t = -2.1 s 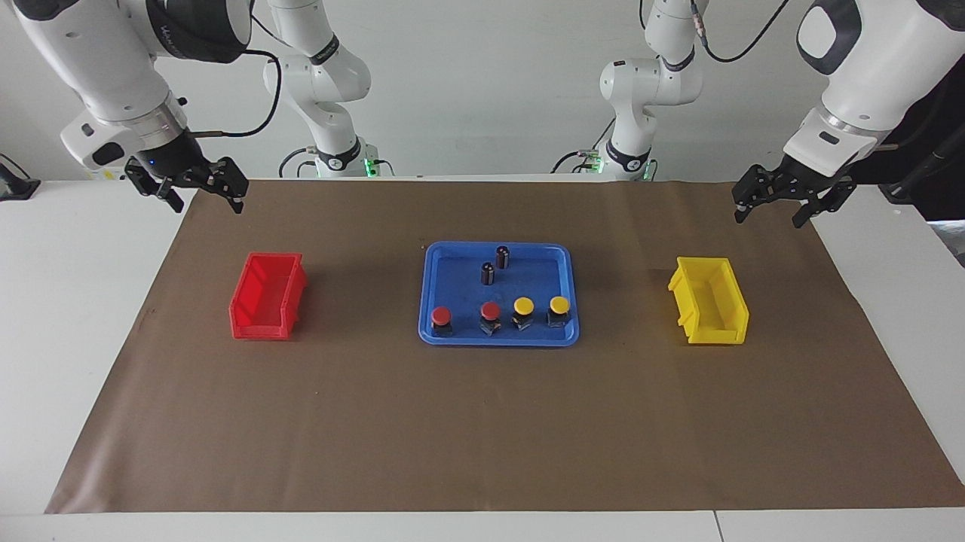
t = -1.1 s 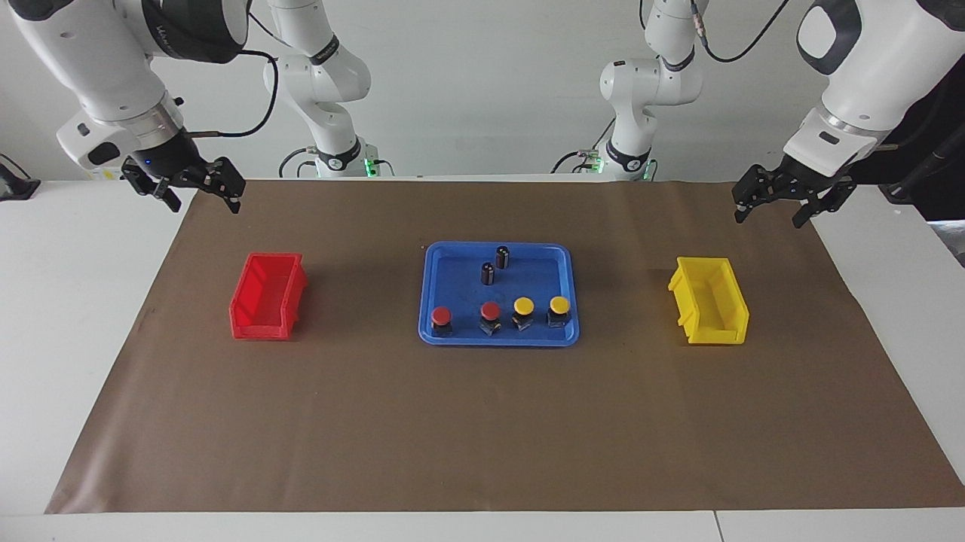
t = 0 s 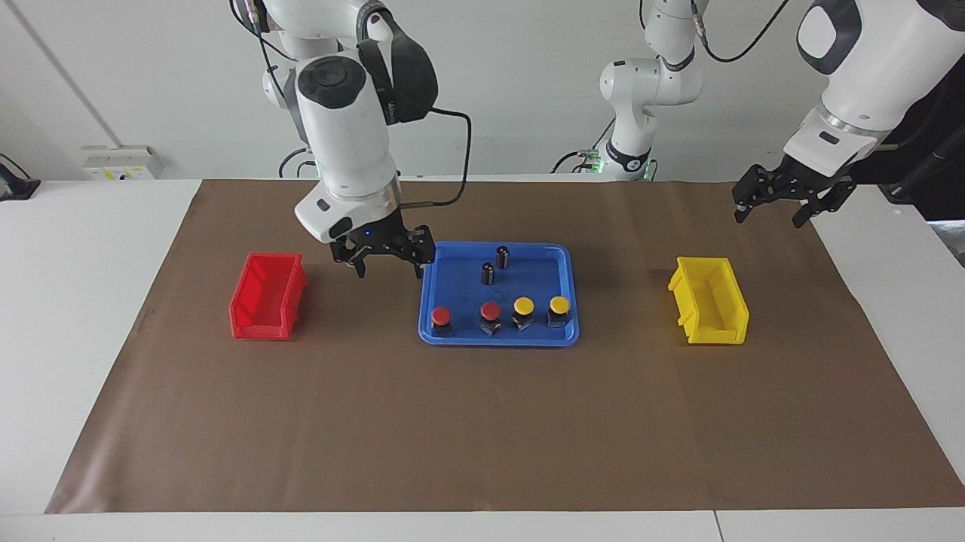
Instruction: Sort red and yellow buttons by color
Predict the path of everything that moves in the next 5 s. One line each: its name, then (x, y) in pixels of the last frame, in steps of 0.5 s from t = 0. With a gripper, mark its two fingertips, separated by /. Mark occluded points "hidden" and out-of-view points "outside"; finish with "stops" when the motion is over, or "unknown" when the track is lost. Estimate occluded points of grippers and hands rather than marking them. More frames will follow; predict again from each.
red push button: (440, 321) (440, 321) (440, 321) (440, 321) (439, 320) (383, 304) (326, 289) (270, 273) (262, 280) (263, 286) (265, 290)
robot's left gripper: (742, 219)/(796, 223) (742, 219)/(796, 223) (742, 219)/(796, 223) (743, 219)/(797, 223) (743, 219)/(797, 223) (743, 219)/(797, 223) (735, 223)/(788, 226) (586, 279)/(631, 279) (561, 303)/(600, 302) (550, 306)/(584, 306) (547, 311)/(570, 311)
robot's right gripper: (362, 273)/(415, 274) (422, 311)/(469, 312) (417, 324)/(460, 326) (419, 323)/(458, 323) (423, 322)/(453, 321) (431, 322)/(450, 321) (346, 291)/(368, 290) (258, 269)/(278, 268) (251, 276)/(270, 273) (249, 286)/(268, 283) (255, 289)/(273, 286)

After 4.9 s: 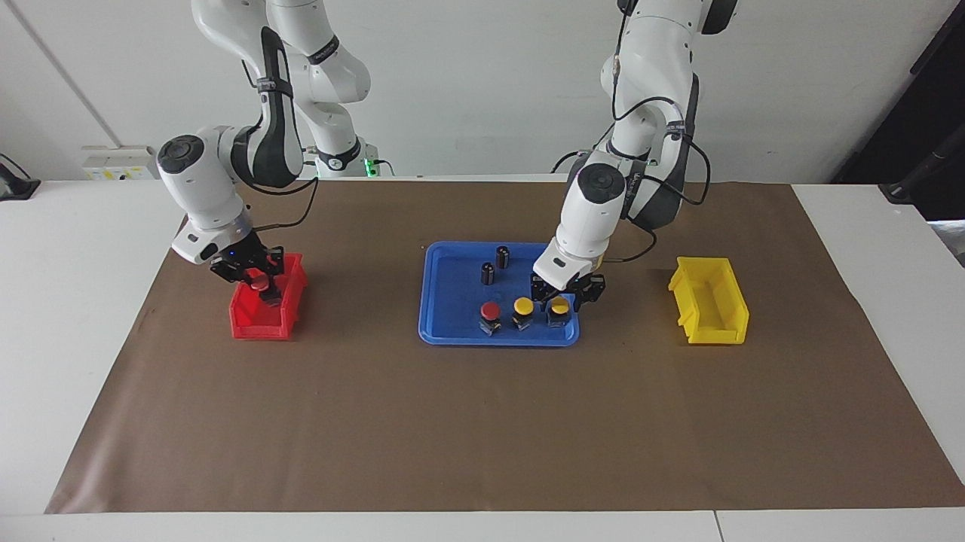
red push button: (490, 318) (490, 318) (490, 318) (490, 318) (490, 318) (490, 318) (490, 318) (490, 318) (472, 312) (316, 290) (239, 296)
yellow push button: (558, 312) (573, 305) (672, 278) (744, 281) (714, 284) (705, 282) stops
robot's left gripper: (543, 309)/(575, 310) (553, 304)/(571, 304) (680, 270)/(702, 270) (737, 287)/(756, 287) (709, 283)/(727, 283) (699, 280)/(720, 280) (730, 263)/(772, 264) (756, 221)/(812, 224) (695, 263)/(747, 267) (565, 292)/(611, 291) (513, 307)/(555, 305)
robot's right gripper: (254, 289)/(272, 286) (248, 288)/(276, 284) (258, 285)/(292, 280) (387, 288)/(424, 285) (482, 320)/(514, 319) (473, 319)/(507, 318) (471, 319)/(504, 318) (476, 317)/(506, 315) (469, 312)/(489, 312) (288, 285)/(311, 283) (222, 295)/(244, 291)

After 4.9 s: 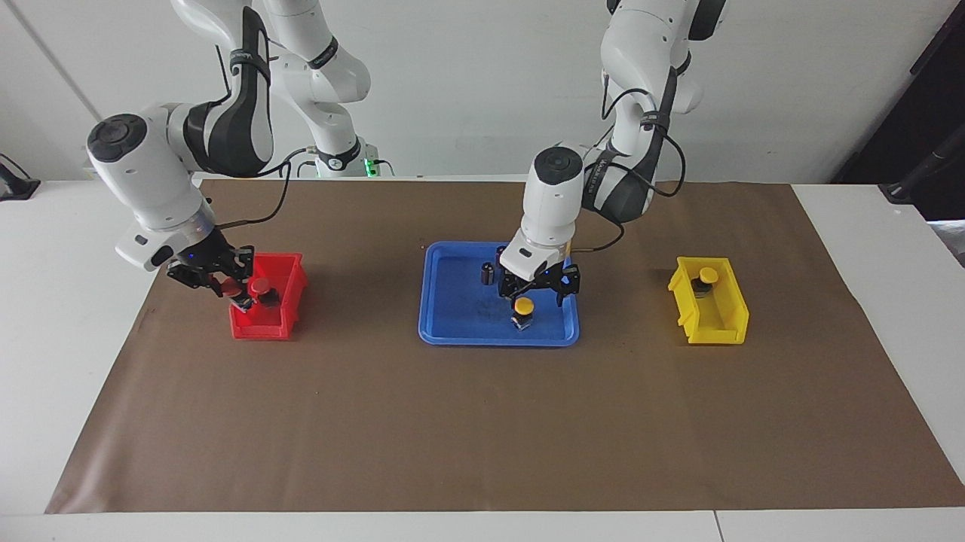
red push button: (237, 295) (256, 303) (263, 307) stops
yellow push button: (522, 313) (522, 313) (522, 313) (662, 313) (733, 313) (728, 310) (721, 309) (713, 315) stops
robot's left gripper: (515, 306)/(557, 304) (508, 312)/(546, 310) (514, 313)/(532, 311) (647, 311)/(669, 308) (732, 310)/(753, 307) (724, 304)/(744, 306) (715, 304)/(735, 309) (707, 311)/(727, 316) (705, 313)/(727, 318) (708, 312)/(733, 318) (734, 293)/(767, 302)
robot's right gripper: (222, 294)/(243, 290) (243, 303)/(263, 299) (250, 308)/(269, 304) (241, 308)/(276, 300) (204, 276)/(256, 264) (169, 216)/(227, 210) stops

